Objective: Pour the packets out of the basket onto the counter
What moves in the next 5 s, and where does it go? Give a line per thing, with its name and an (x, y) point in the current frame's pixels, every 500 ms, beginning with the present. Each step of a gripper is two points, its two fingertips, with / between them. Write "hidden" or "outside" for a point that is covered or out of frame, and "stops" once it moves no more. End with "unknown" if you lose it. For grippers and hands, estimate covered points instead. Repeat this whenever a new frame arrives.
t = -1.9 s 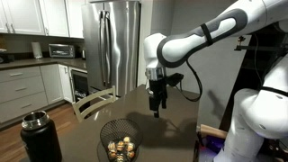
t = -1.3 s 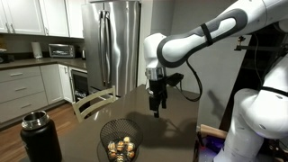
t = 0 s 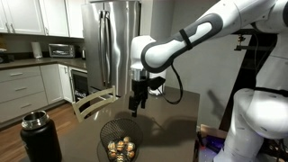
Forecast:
black wire mesh basket: (121, 142) (121, 142) (121, 142) (120, 141) (120, 133) (122, 118) (128, 104) (139, 98) (143, 98) (140, 101) (136, 103)
orange wrapped packet: (112, 146) (112, 146) (112, 146) (111, 145) (113, 138) (117, 122) (125, 105) (138, 97) (128, 113) (106, 139) (90, 158)
orange wrapped packet: (120, 145) (120, 145) (120, 145) (120, 145) (121, 138) (124, 123) (131, 108) (142, 100) (139, 111) (130, 130) (123, 144)
orange wrapped packet: (127, 140) (127, 140) (127, 140) (127, 139) (127, 132) (129, 117) (134, 103) hidden hidden hidden (143, 131)
orange wrapped packet: (130, 147) (130, 147) (130, 147) (130, 146) (130, 139) (131, 124) (136, 108) hidden hidden hidden (148, 142)
orange wrapped packet: (130, 154) (130, 154) (130, 154) (130, 154) (130, 146) (131, 130) (135, 114) (147, 105) hidden hidden hidden
orange wrapped packet: (112, 154) (112, 154) (112, 154) (112, 153) (113, 145) (117, 128) (125, 111) (137, 102) hidden hidden hidden
orange wrapped packet: (120, 158) (120, 158) (120, 158) (120, 158) (120, 152) (123, 133) (129, 115) (141, 106) (140, 110) (132, 120) (124, 128)
gripper: (143, 108)/(135, 116) (133, 116)/(124, 125) (131, 125)/(126, 130) (129, 130)/(128, 131) (128, 126)/(128, 126) (132, 108)/(132, 108) (137, 92)/(136, 93) (151, 86)/(151, 86) (153, 85)/(152, 85) (149, 82)/(149, 82) (147, 78)/(147, 78)

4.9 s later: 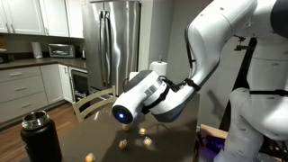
black wire mesh basket: (139, 103) (131, 105) (125, 106) (126, 103) (124, 99) (126, 101) (125, 97) (123, 94) (125, 98) (126, 99) (127, 100)
orange wrapped packet: (126, 127) (121, 130) (118, 132) stops
gripper: (148, 79)/(147, 79) (145, 79)/(144, 79) (139, 91)/(139, 91) (138, 90)/(138, 91) (136, 92)/(135, 92) (137, 95)/(137, 96) (136, 95)/(136, 95) (135, 92)/(134, 92) (136, 98)/(136, 98) (138, 98)/(138, 98) (139, 101)/(138, 101)

